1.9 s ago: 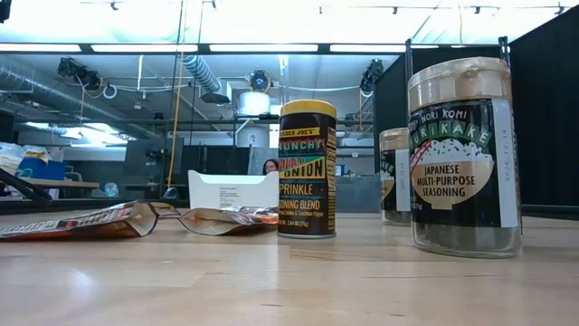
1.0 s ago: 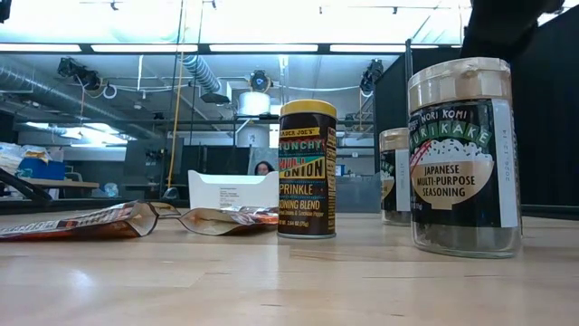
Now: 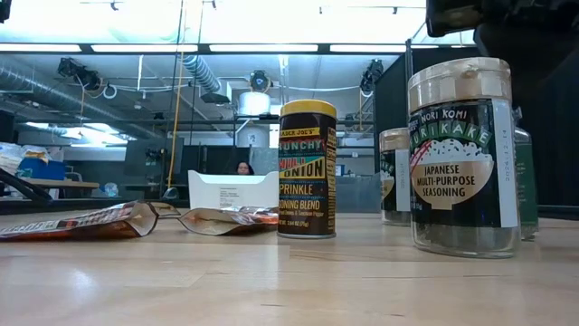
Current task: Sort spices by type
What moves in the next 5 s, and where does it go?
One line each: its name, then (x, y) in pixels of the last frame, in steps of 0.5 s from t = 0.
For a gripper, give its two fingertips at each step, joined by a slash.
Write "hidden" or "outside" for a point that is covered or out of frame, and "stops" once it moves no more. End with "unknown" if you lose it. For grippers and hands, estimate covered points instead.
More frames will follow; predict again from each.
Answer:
green-labeled spice bottle: (514, 177) (557, 92) hidden hidden hidden hidden hidden hidden hidden hidden hidden
robot's right gripper: (481, 135)/(479, 140) (533, 32)/(529, 52) outside outside outside outside outside outside/(501, 28) (287, 65)/(302, 80) (283, 131)/(293, 133) (297, 157)/(304, 158)

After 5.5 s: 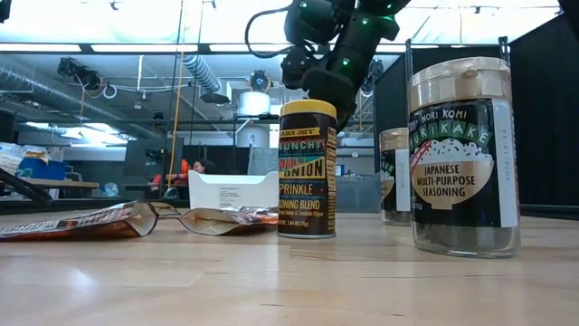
robot's right gripper: (306, 154)/(310, 155) (320, 99)/(325, 107) outside outside outside outside outside outside outside outside outside

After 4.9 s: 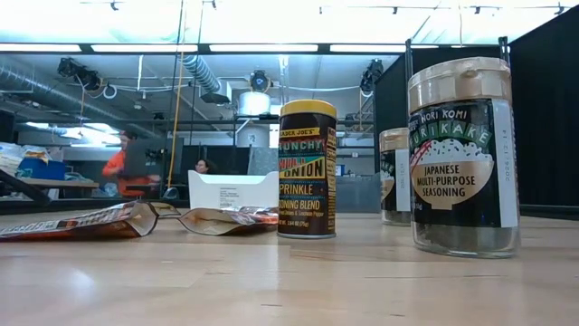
chili onion seasoning can with yellow lid: (307, 169) (307, 169) (308, 169) (312, 169) (315, 169) (315, 169) (321, 168) hidden hidden hidden hidden
robot's left gripper: outside (306, 32)/(301, 0) (324, 107)/(305, 86) (331, 116)/(317, 104) (335, 107)/(319, 91) (331, 122)/(308, 109) (334, 127)/(315, 114) (322, 91)/(308, 71) outside outside outside

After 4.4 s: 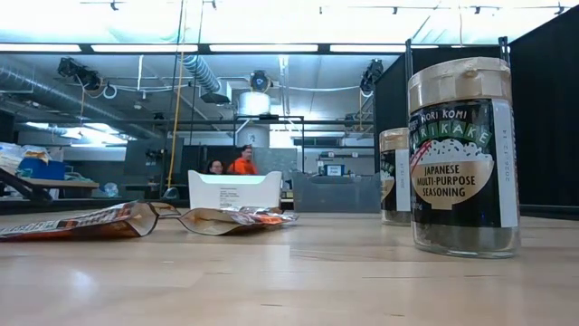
robot's left gripper: outside outside outside outside outside outside (163, 30)/(169, 28) (161, 142)/(169, 149) (159, 178)/(171, 186) (155, 193)/(174, 202) (140, 212)/(157, 229)

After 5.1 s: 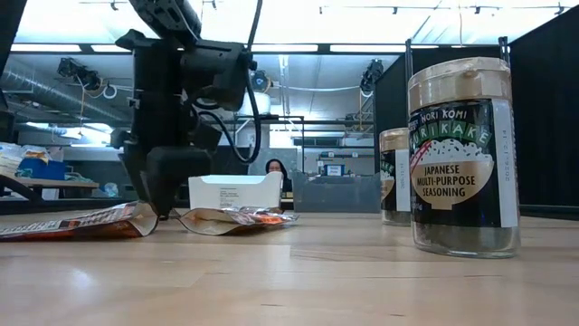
orange foil seasoning pouch: (152, 212) (170, 186) (241, 119) (254, 148) (261, 177) hidden hidden hidden hidden hidden hidden
orange foil seasoning pouch: (253, 216) (253, 216) (253, 216) (253, 216) (253, 216) (253, 216) (253, 216) (253, 216) (259, 215) (260, 197) (255, 168)
robot's left gripper: (141, 213)/(155, 228) (179, 185)/(180, 186) (251, 116)/(252, 116) (240, 151)/(243, 152) (246, 144)/(254, 143) (257, 110)/(253, 101) (237, 170)/(220, 166) (235, 201)/(217, 211) (234, 223)/(223, 235) (238, 225)/(238, 225) (275, 144)/(275, 144)

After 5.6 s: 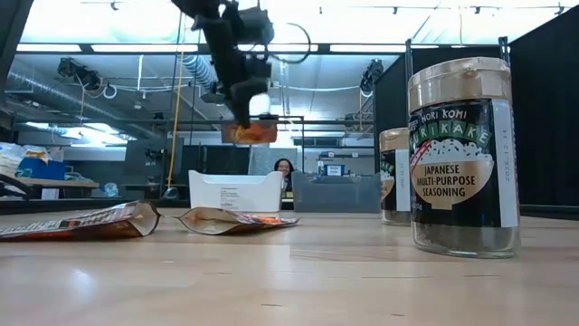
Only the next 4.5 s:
orange foil seasoning pouch: (250, 132) (233, 154) hidden hidden hidden hidden hidden hidden hidden hidden
orange foil seasoning pouch: (233, 222) (233, 222) (233, 222) (233, 222) (233, 221) (233, 221) (247, 196) (280, 136) (277, 111) (262, 140)
robot's left gripper: (247, 126)/(247, 126) (233, 145)/(236, 147) (240, 148)/(242, 142) (270, 119)/(259, 108) (281, 166)/(270, 162) (275, 221)/(259, 219) (260, 225)/(258, 225) (288, 146)/(288, 146) (260, 91)/(260, 91) (252, 135)/(252, 135)
robot's right gripper: outside outside/(503, 14) outside/(504, 14) outside/(503, 12) outside/(502, 11) outside/(502, 11) outside/(505, 11) outside/(504, 11) outside/(500, 11) outside/(500, 12)

